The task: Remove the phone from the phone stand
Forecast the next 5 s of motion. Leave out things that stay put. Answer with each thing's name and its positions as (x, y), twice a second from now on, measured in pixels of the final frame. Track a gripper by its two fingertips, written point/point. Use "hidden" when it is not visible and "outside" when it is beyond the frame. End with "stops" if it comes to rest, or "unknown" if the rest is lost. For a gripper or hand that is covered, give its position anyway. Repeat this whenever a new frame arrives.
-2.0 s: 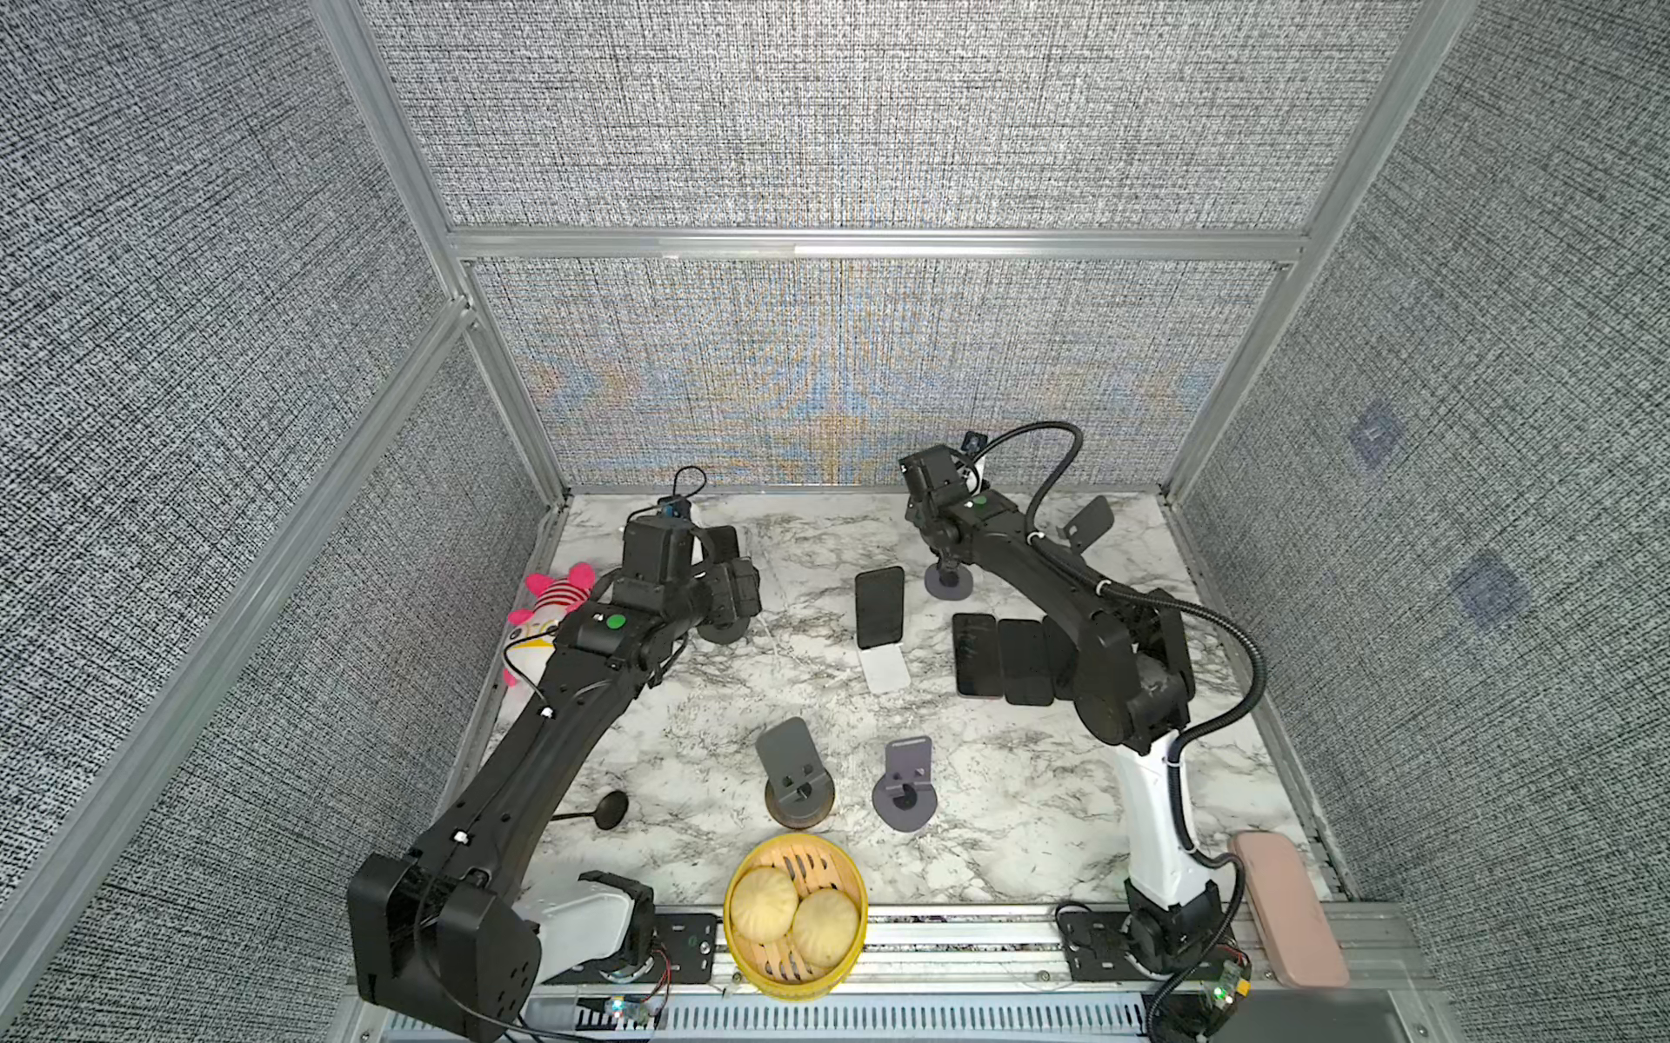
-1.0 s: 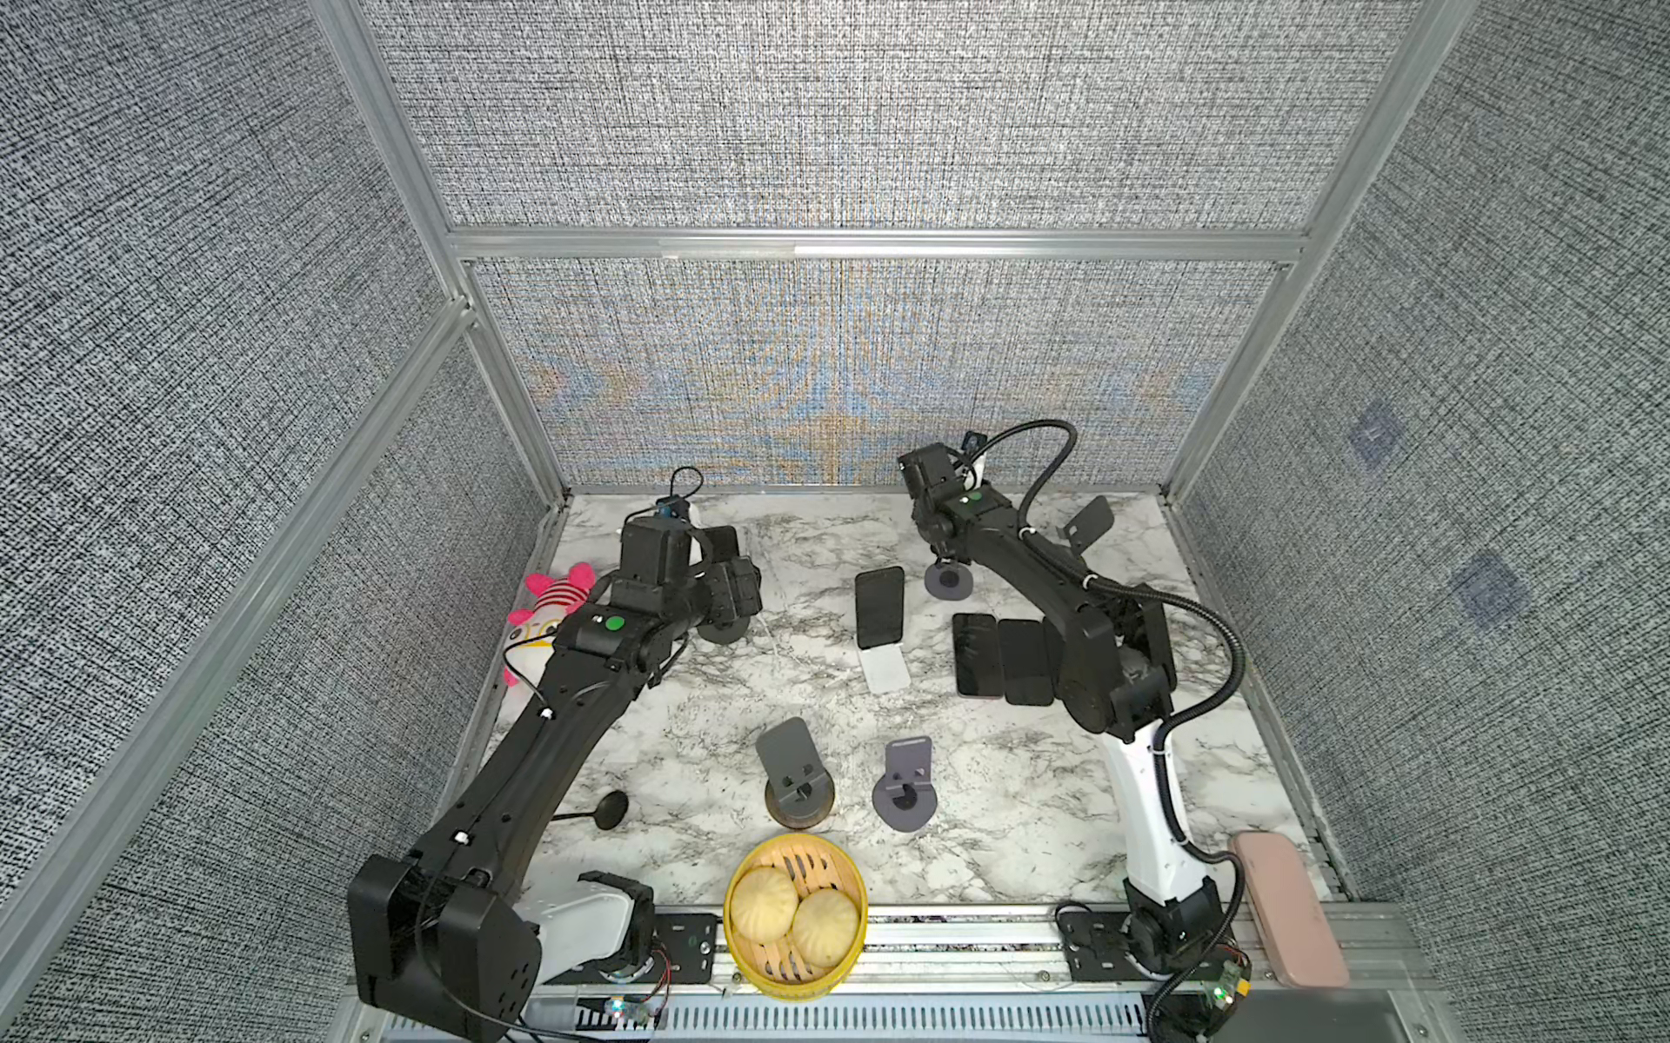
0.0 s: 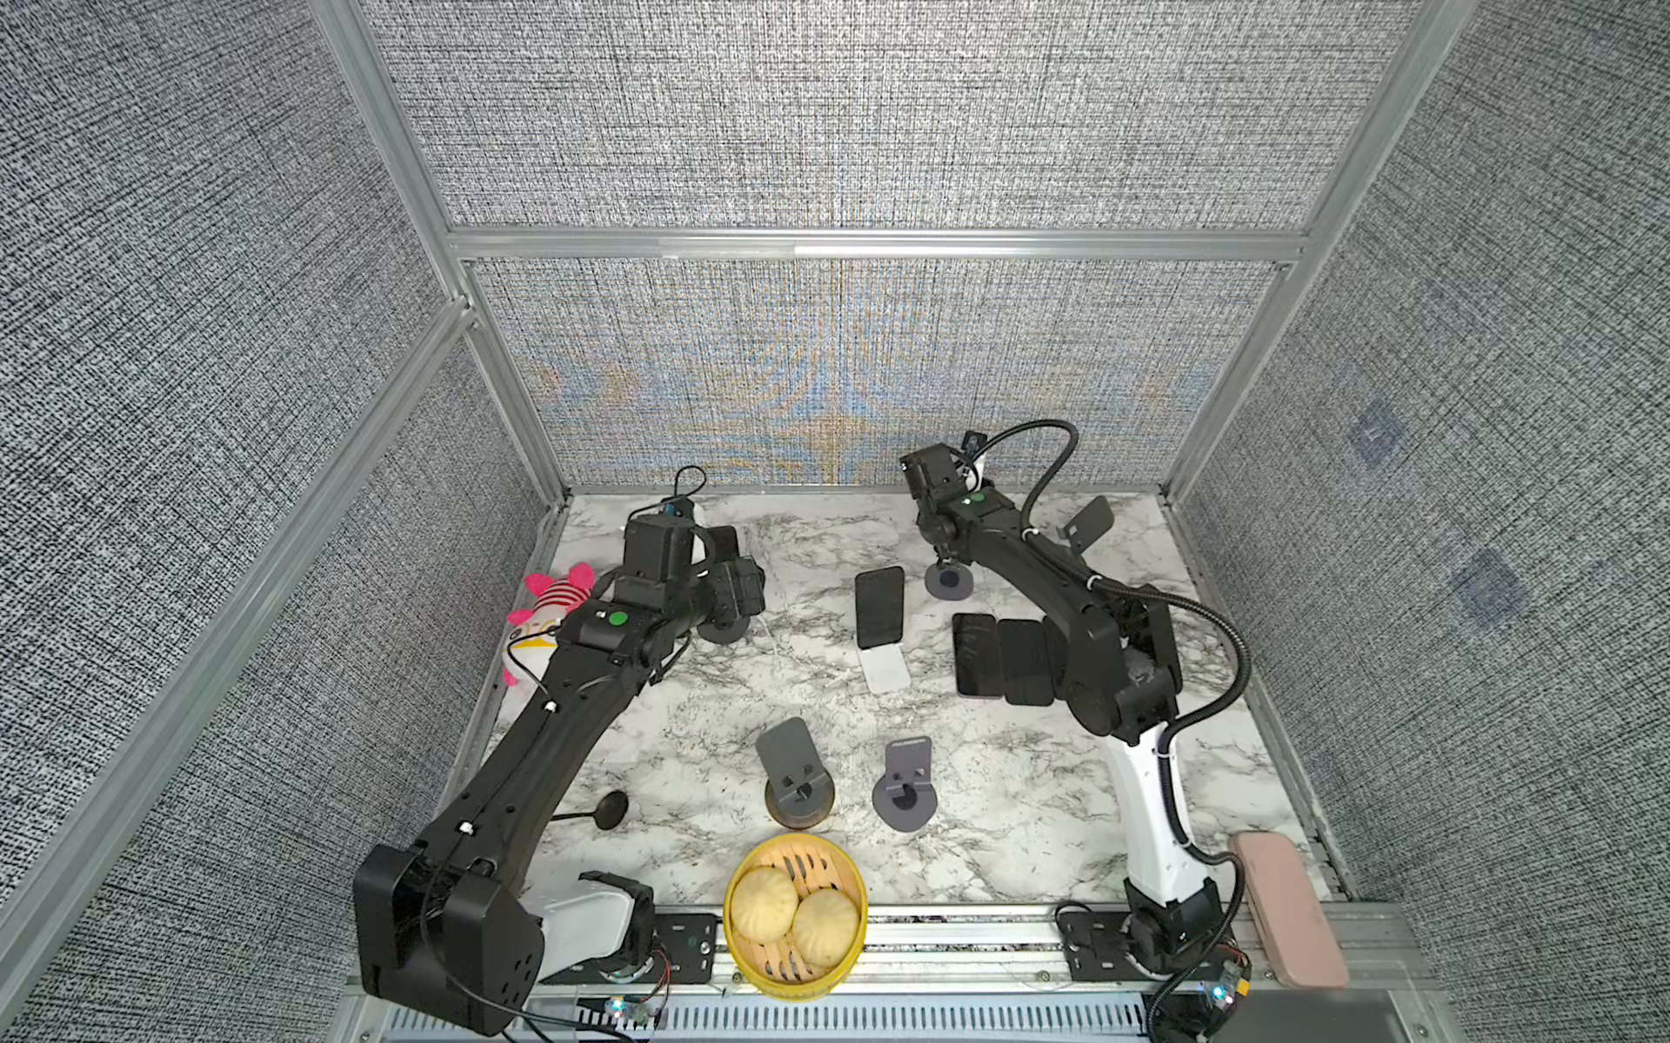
black phone: (955, 527) (961, 523) (974, 522) (1004, 547) (1037, 641) (1052, 706) (1093, 711) (1109, 710) (1109, 714) (1115, 719) (1121, 743)
robot's right gripper: (948, 496)/(987, 506) (949, 492)/(988, 502) (964, 490)/(1005, 499) (985, 508)/(1031, 512) (1018, 603)/(1066, 601) (1024, 689)/(1068, 684) (1039, 707)/(1081, 706) (1089, 689)/(1153, 727) (1088, 691)/(1139, 735) (1092, 701)/(1133, 739) (1102, 723)/(1141, 753)

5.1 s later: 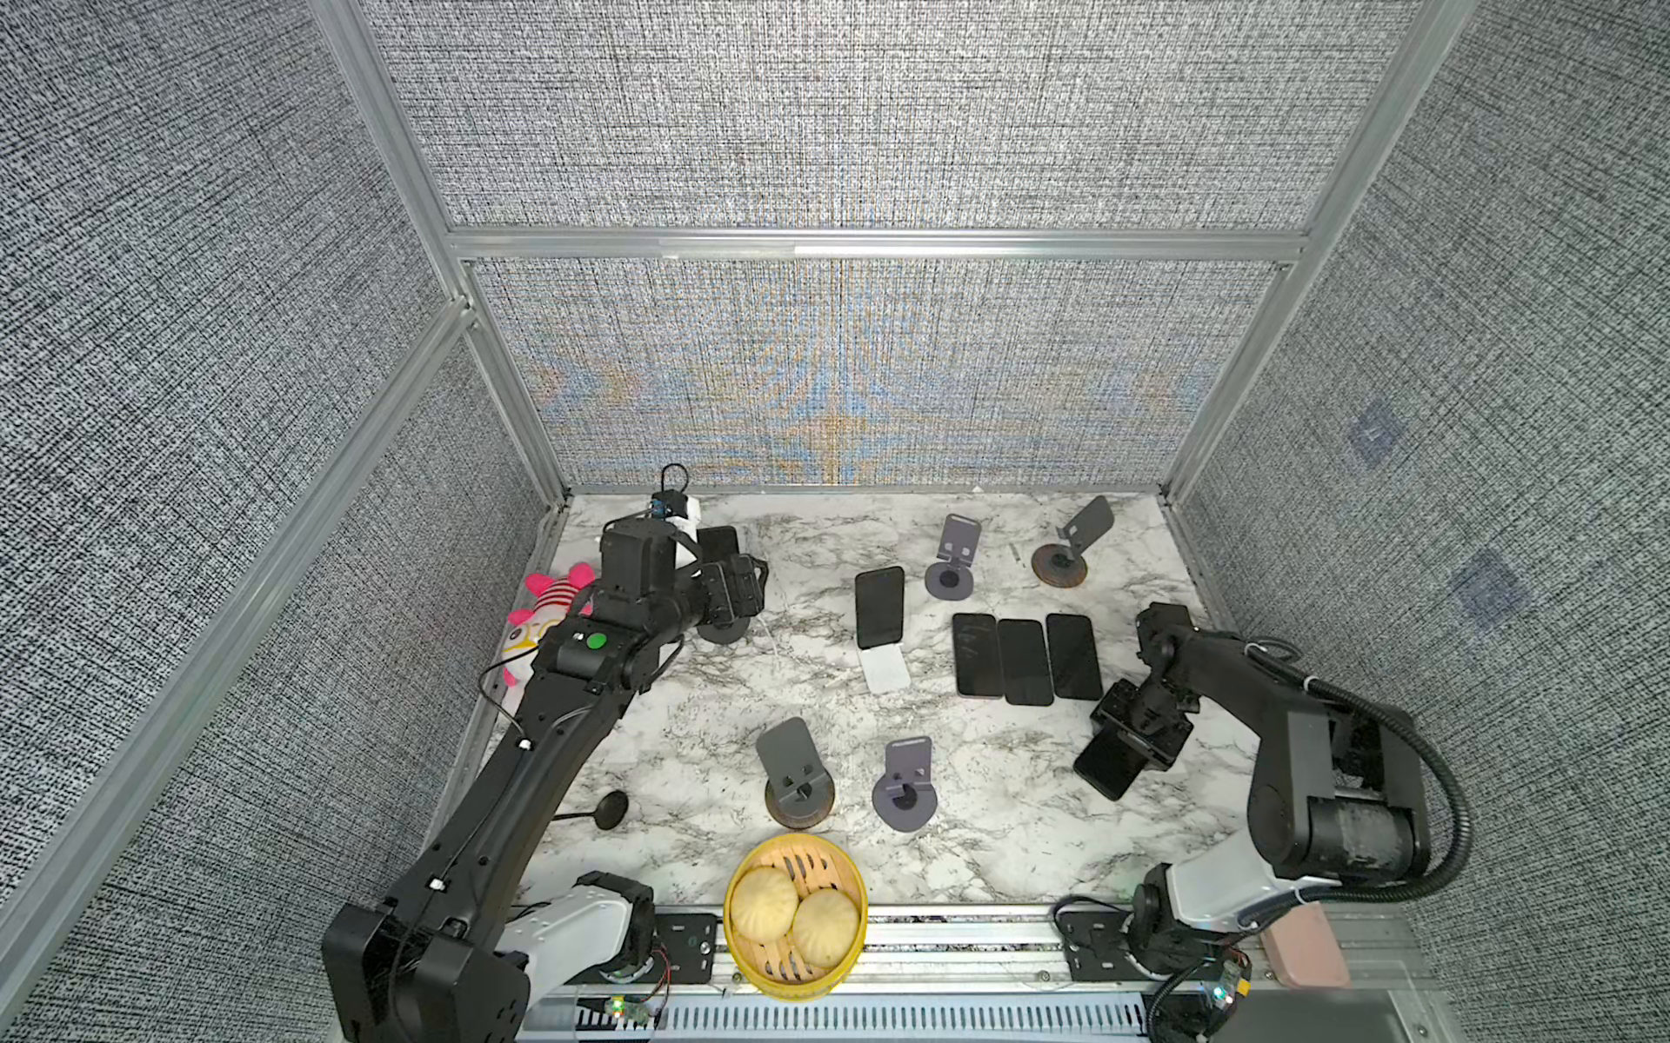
black phone: (1122, 748) (1099, 762) stops
robot's right gripper: (1098, 734)/(1138, 763) (1067, 758)/(1114, 772) (1057, 751)/(1103, 756) (1058, 756)/(1103, 759) (1070, 755)/(1116, 754) (1065, 752)/(1125, 749) (1057, 728)/(1126, 729) (1050, 675)/(1125, 676) (953, 625)/(1021, 616) (851, 608)/(915, 596) (850, 594)/(915, 586)

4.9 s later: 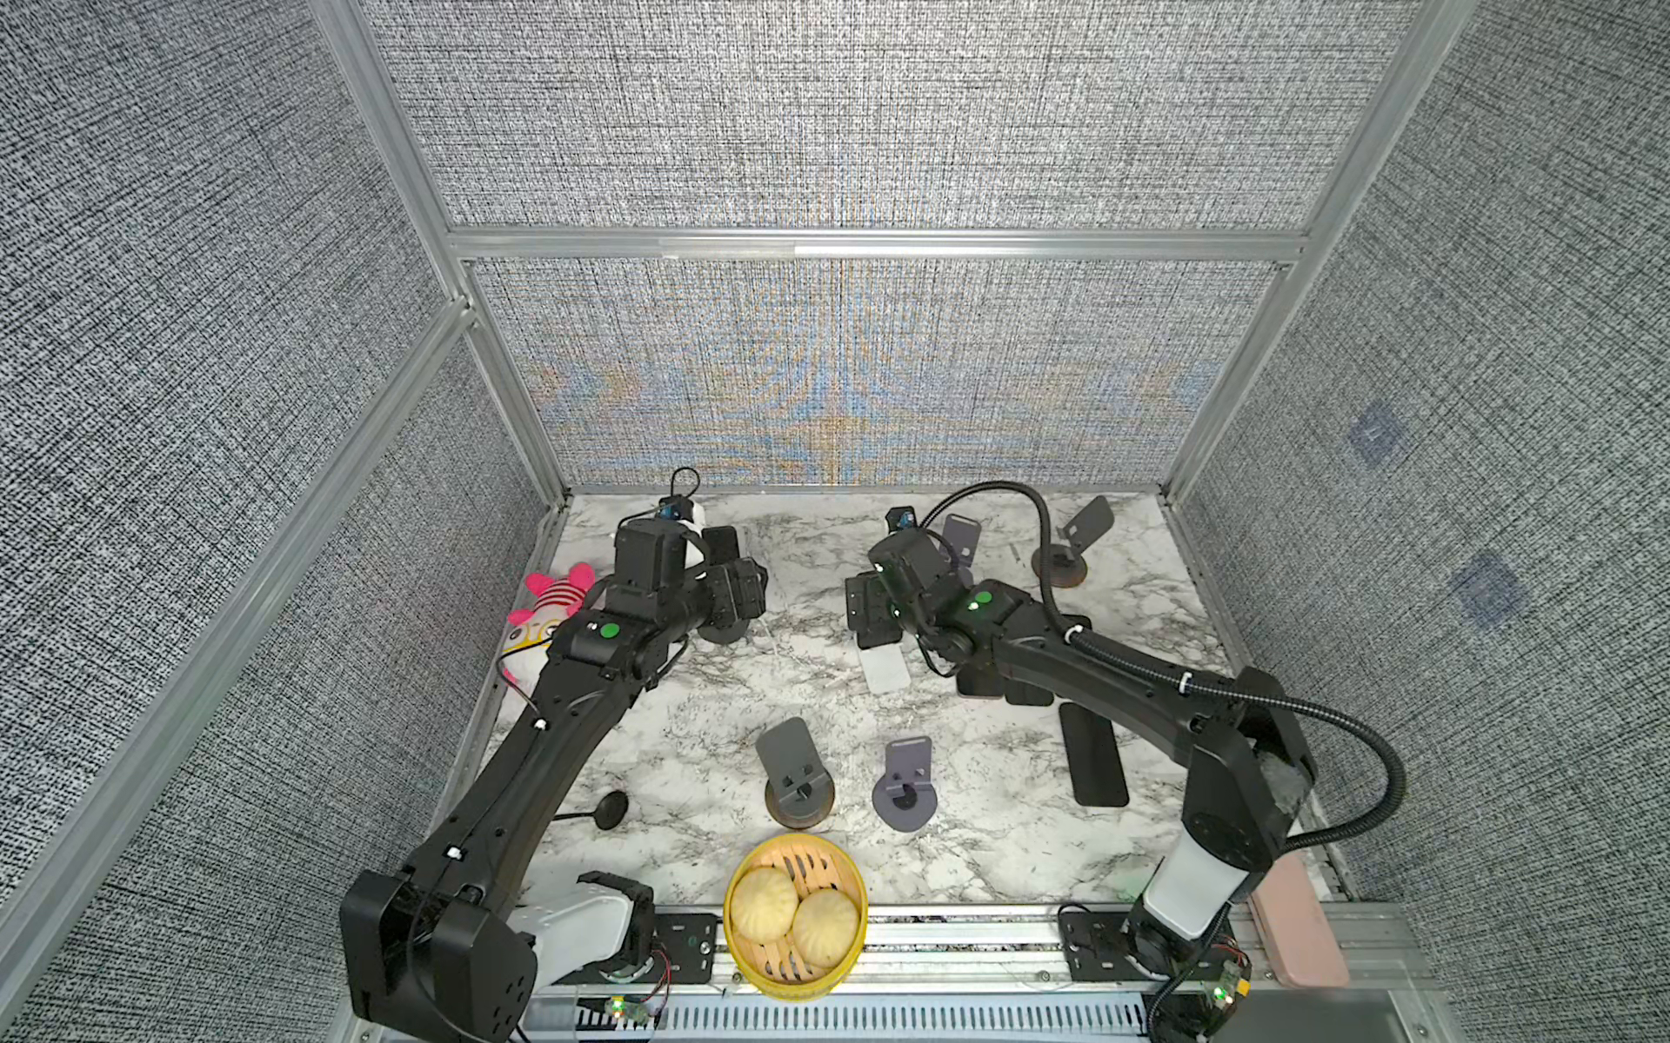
black phone: (879, 608) (879, 608) (879, 608) (879, 608) (879, 608) (879, 600) (892, 592) (962, 624) (1028, 709) (1039, 758) (1041, 767)
robot's right gripper: (851, 592)/(916, 584) (850, 601)/(912, 591) (845, 605)/(900, 595) (848, 607)/(901, 598) (856, 604)/(898, 597) (856, 596)/(899, 589) (869, 589)/(913, 583) (933, 606)/(979, 600) (998, 699)/(1046, 692) (1011, 755)/(1058, 750) (1011, 765)/(1058, 763)

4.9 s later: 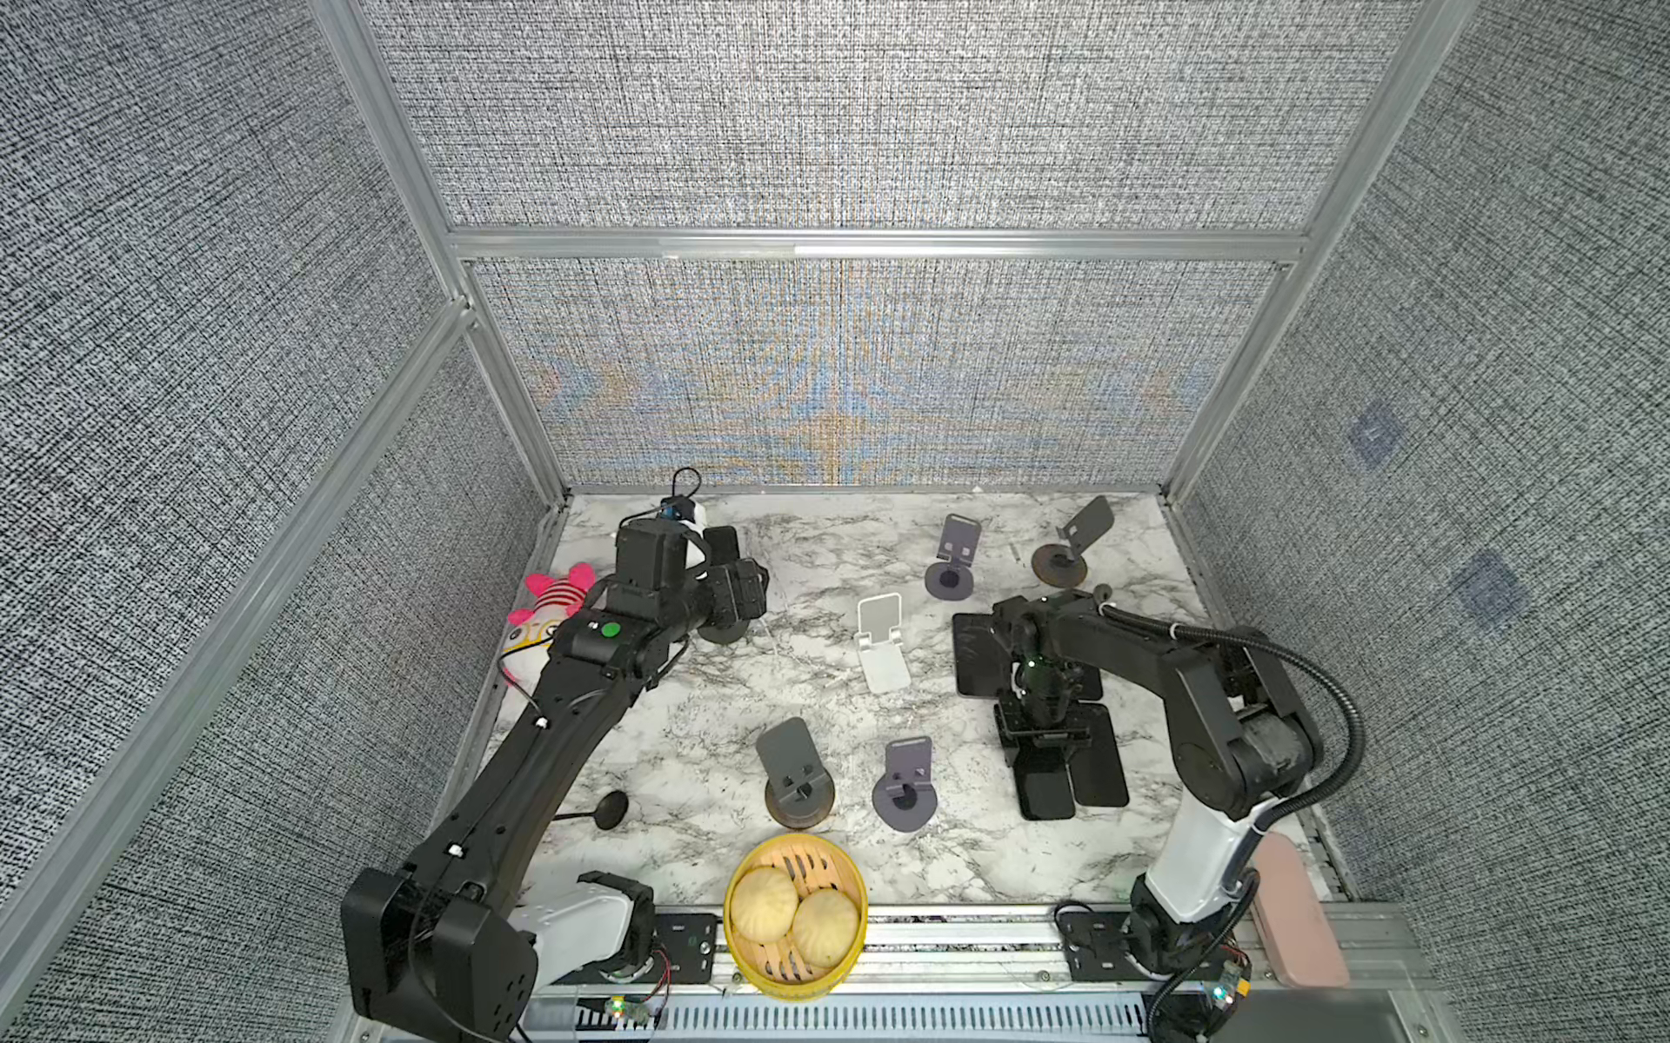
robot's right gripper: (1012, 764)/(1059, 762) (1012, 766)/(1058, 766) (1010, 766)/(1061, 766) (1012, 753)/(1065, 752) (1013, 753)/(1063, 753) (1017, 737)/(1063, 736) (1017, 731)/(1071, 729) (1043, 702)/(1084, 704) (1025, 696)/(1048, 697) (1028, 705)/(1048, 706) (1016, 685)/(1052, 687)

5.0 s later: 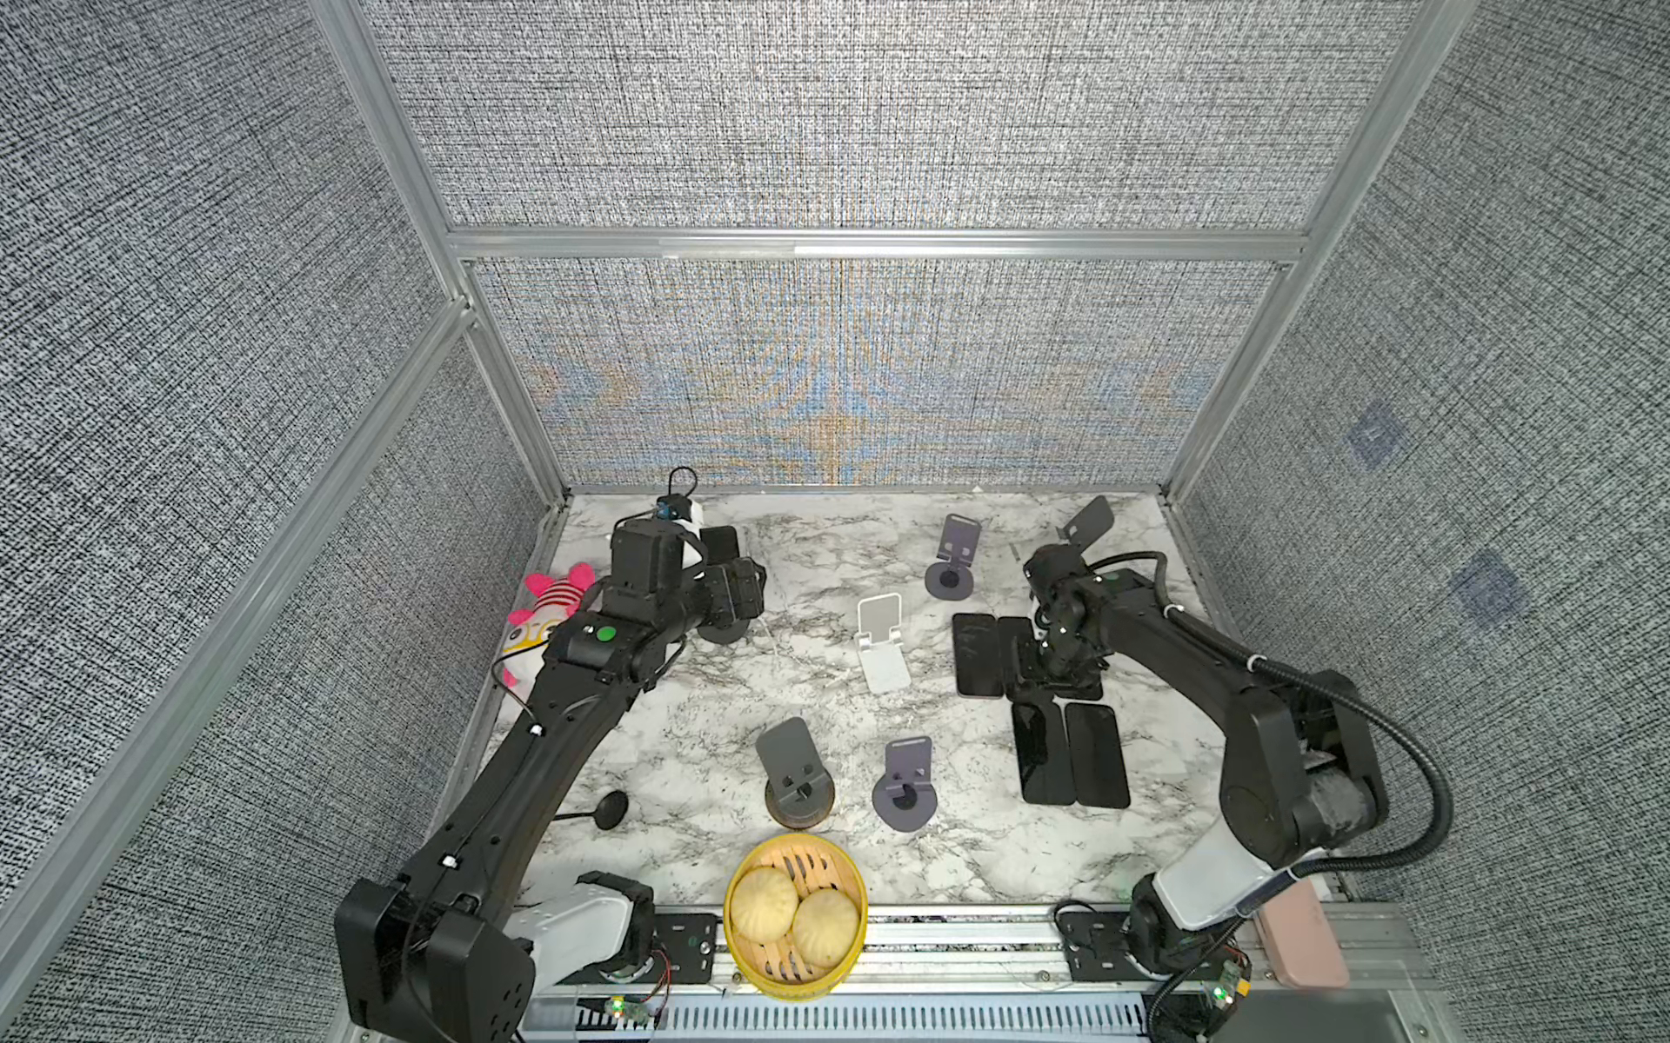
black phone: (723, 566) (723, 566) (723, 566) (723, 566) (723, 566) (719, 568) (717, 568) (719, 565) (738, 545) (789, 582) (809, 596)
robot's left gripper: (697, 582)/(763, 573) (684, 581)/(753, 579) (670, 542)/(739, 549) (687, 529)/(751, 538) (683, 544)/(746, 540) (687, 544)/(736, 539) (685, 544)/(732, 539) (688, 541)/(735, 537) (709, 513)/(757, 509) (764, 546)/(804, 541) (785, 559)/(821, 553)
robot's right gripper: (1016, 685)/(1052, 687) (993, 691)/(1048, 695) (983, 697)/(1034, 701) (984, 703)/(1034, 707) (984, 705)/(1034, 710) (987, 705)/(1036, 709) (988, 704)/(1036, 708) (986, 700)/(1033, 703) (945, 641)/(981, 634) (860, 598)/(886, 589) (816, 594)/(834, 589)

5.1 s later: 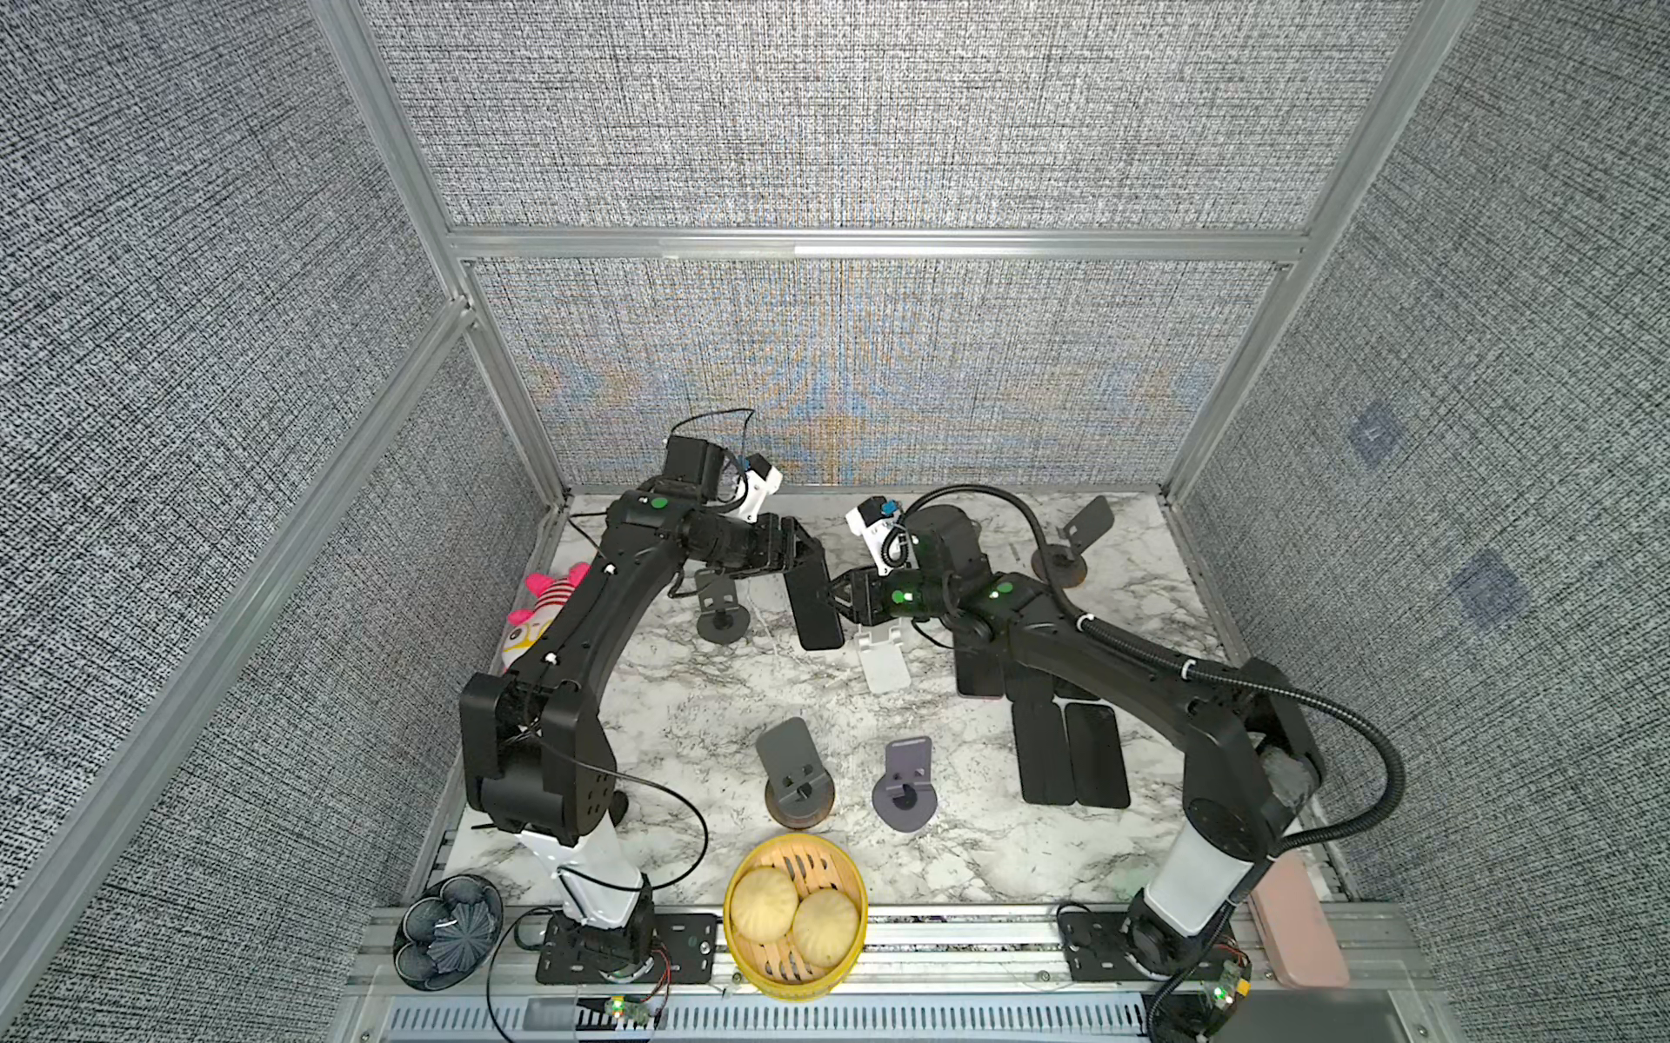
black phone: (811, 597) (809, 597) (843, 580) (911, 650) (982, 726) (1005, 753) (994, 749) stops
robot's left gripper: (785, 560)/(820, 554) (783, 561)/(820, 554) (749, 548)/(800, 540) (706, 562)/(764, 557) stops
robot's right gripper: (818, 593)/(832, 589) (821, 590)/(823, 589) (849, 575)/(851, 575) (1012, 644)/(1013, 645) (1023, 743)/(1025, 744) (1016, 742)/(1017, 743) (1008, 741)/(1010, 743) (1014, 746)/(1022, 750) (1018, 726)/(1026, 729) (1046, 712)/(1068, 716) (1013, 719)/(1050, 720)

